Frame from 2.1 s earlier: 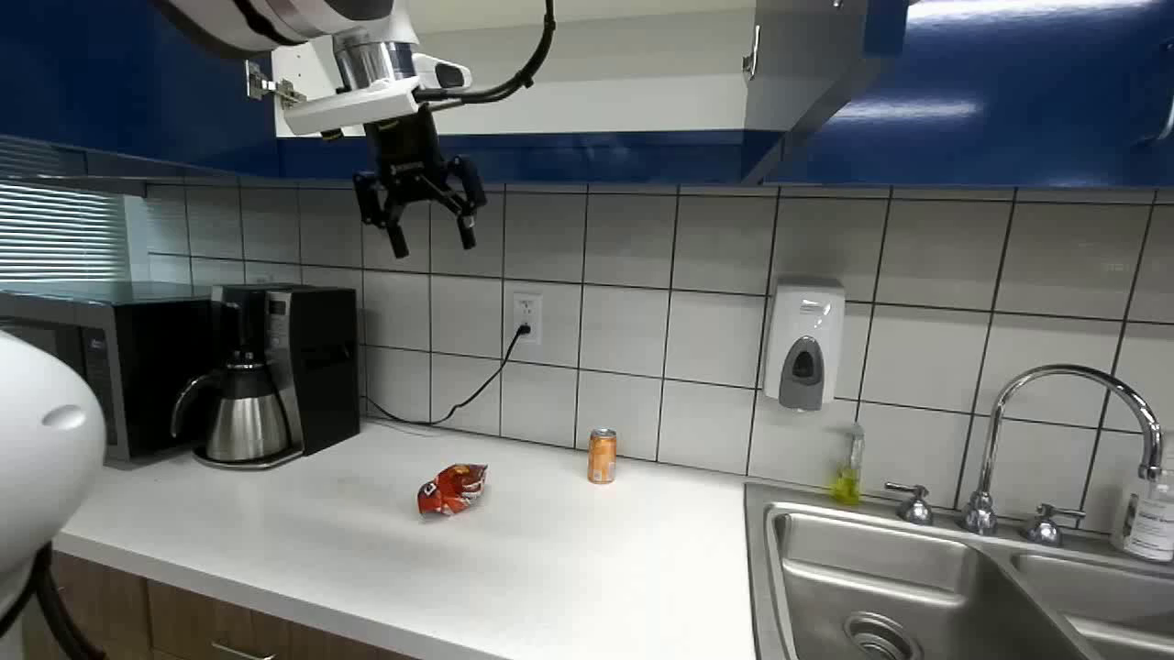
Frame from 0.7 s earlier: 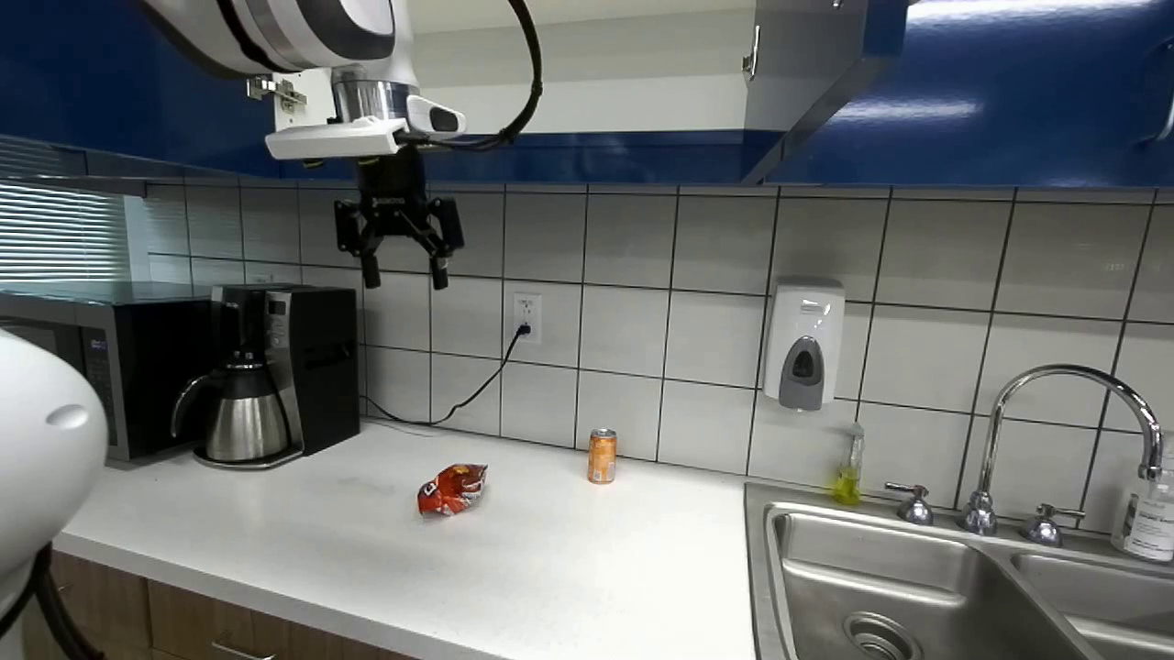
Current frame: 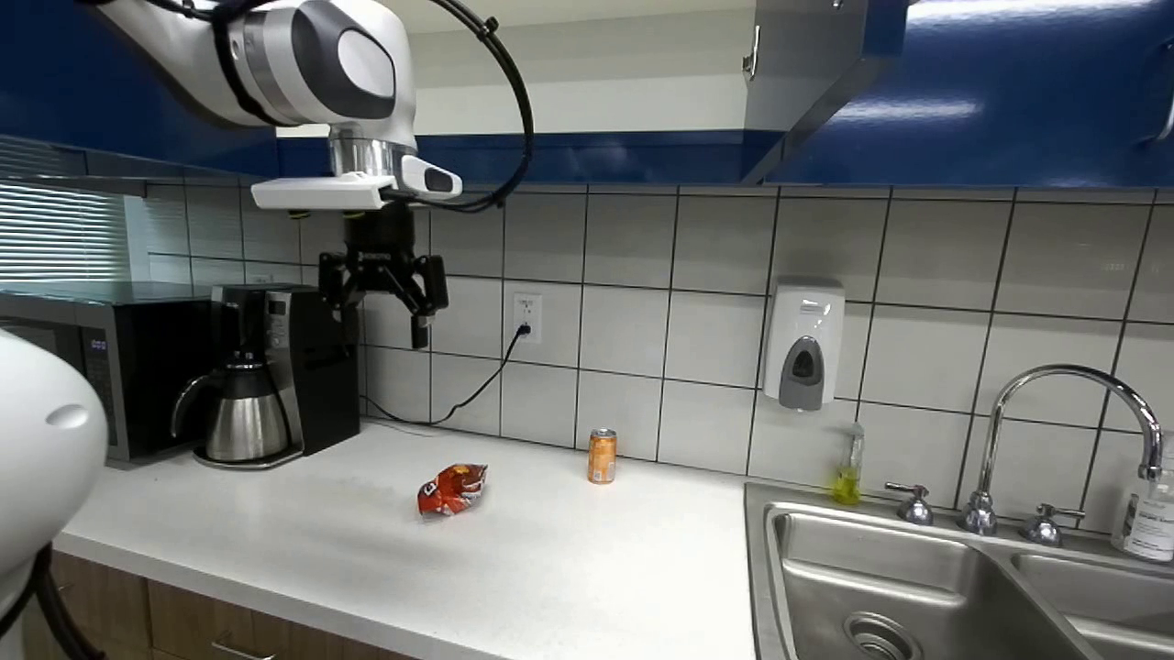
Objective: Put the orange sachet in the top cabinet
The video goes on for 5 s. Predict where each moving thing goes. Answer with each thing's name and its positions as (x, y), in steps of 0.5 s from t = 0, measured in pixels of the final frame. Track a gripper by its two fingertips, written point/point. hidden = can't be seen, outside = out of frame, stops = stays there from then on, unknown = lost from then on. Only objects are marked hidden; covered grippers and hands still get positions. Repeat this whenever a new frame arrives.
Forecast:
gripper: (420, 347)/(354, 343) (428, 397)/(363, 394) (445, 430)/(382, 430) (446, 429)/(384, 429) (452, 454)/(390, 453) (471, 482)/(412, 484) (485, 476)/(431, 479) stops

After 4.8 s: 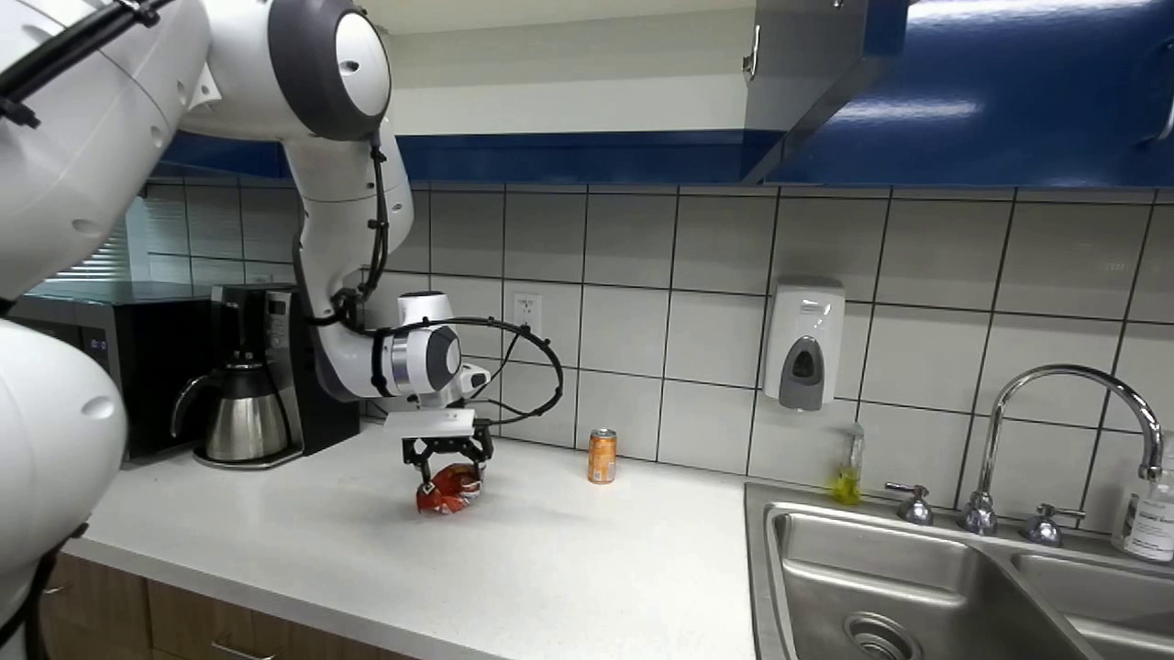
orange snack sachet: (449, 490) (446, 488) (448, 488) (451, 486) (455, 484) (464, 476) (470, 458) (466, 444) (448, 436) (407, 433) (368, 429)
gripper: (476, 477)/(428, 481) (475, 478)/(431, 482) (464, 482)/(446, 484) (460, 478)/(457, 478) (462, 478)/(458, 478) (468, 471)/(464, 471) (474, 449)/(471, 449) (469, 436)/(466, 437) (451, 427)/(447, 427) (411, 424)/(406, 424) (372, 419)/(368, 418)

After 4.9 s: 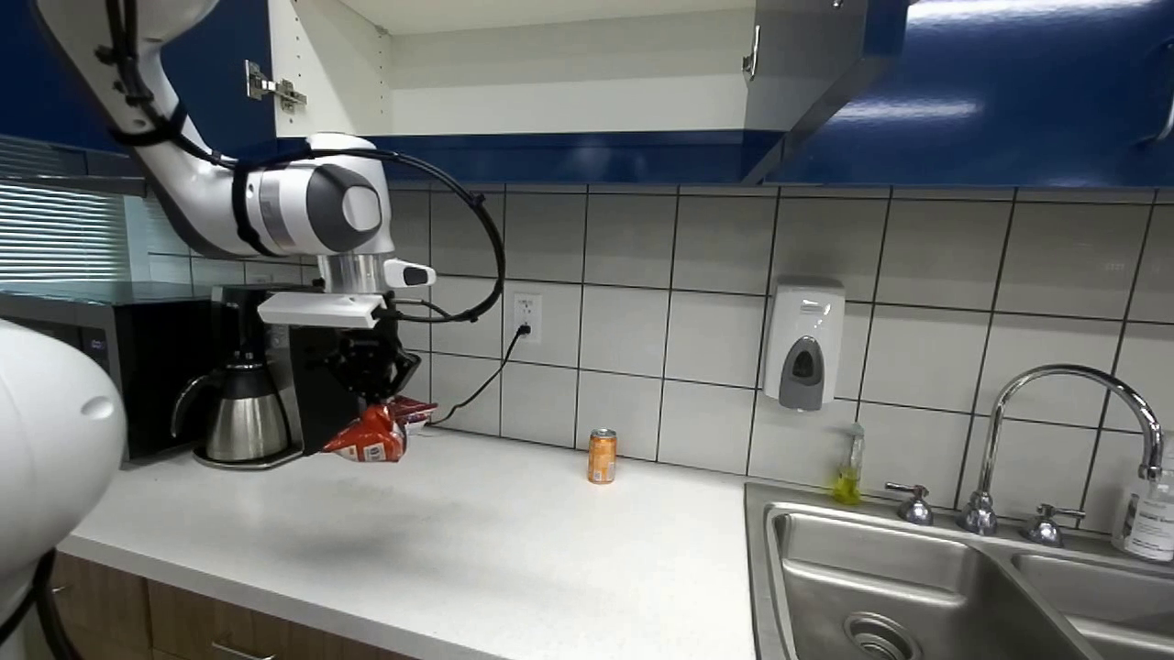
orange snack sachet: (378, 431) (342, 424) (343, 398) (346, 370) (355, 334) (369, 285) (366, 248) (371, 211) (381, 174) (401, 132) (424, 101)
gripper: (383, 421)/(378, 420) (349, 413)/(344, 412) (346, 408)/(341, 407) (349, 377)/(344, 377) (362, 324)/(357, 324) (377, 276)/(372, 276) (373, 238)/(368, 238) (374, 203)/(369, 203) (384, 163)/(379, 164) (400, 118)/(395, 120) (425, 88)/(421, 90)

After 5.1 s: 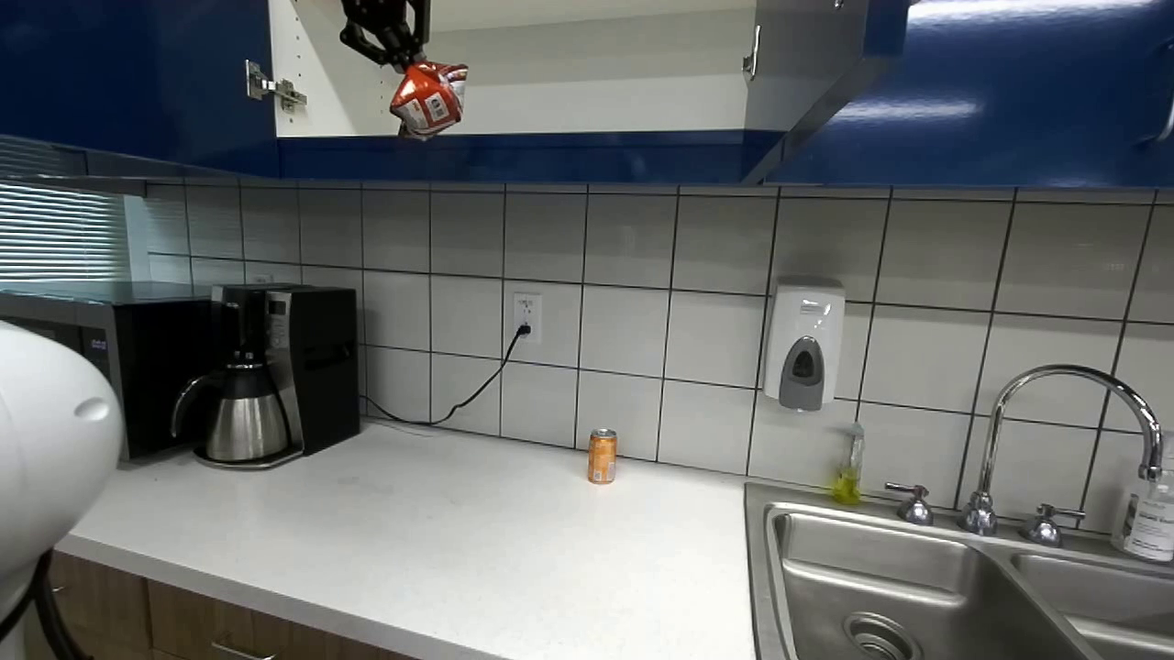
orange snack sachet: (427, 99) (453, 88) (482, 82) (511, 99) (535, 110) (547, 116) stops
gripper: (428, 86)/(424, 88) (452, 76)/(448, 78) (479, 73)/(475, 75) (509, 91)/(505, 93) (532, 105)/(529, 107) (552, 114)/(537, 123) (565, 103)/(527, 127) (569, 90)/(528, 120) (565, 66)/(524, 99) (543, 52)/(502, 87) (501, 58)/(457, 93)

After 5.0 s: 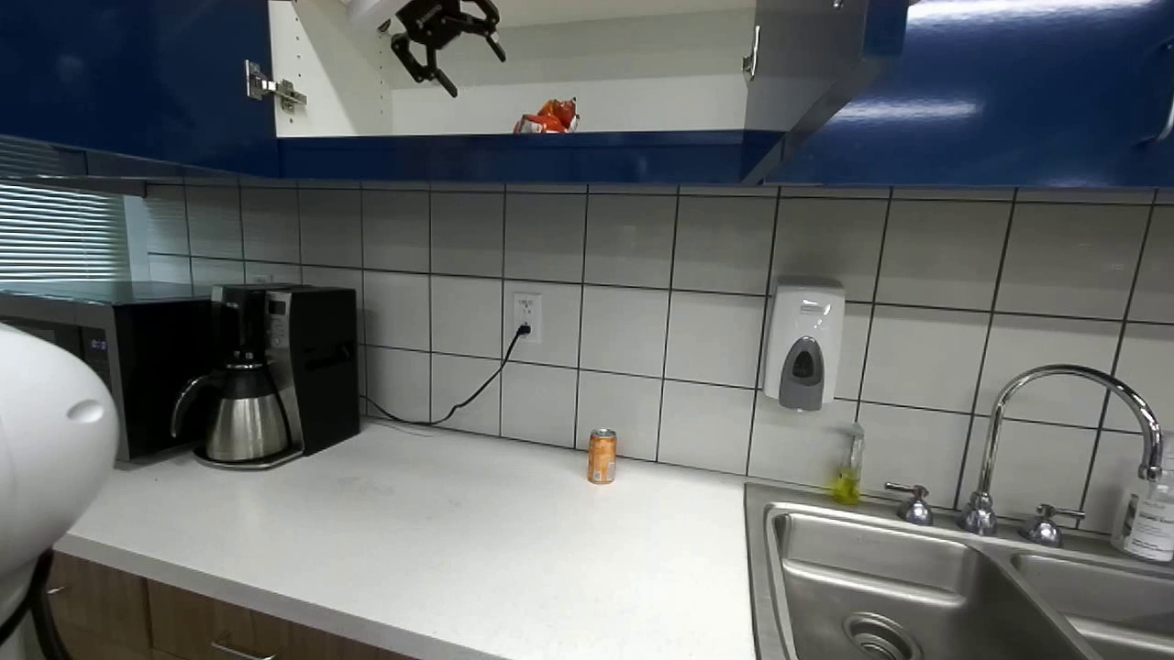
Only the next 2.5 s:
gripper: (501, 58)/(457, 93) (472, 109)/(423, 140) (448, 207)/(392, 225) (417, 303)/(357, 308) (389, 357)/(328, 353) (388, 361)/(327, 357)

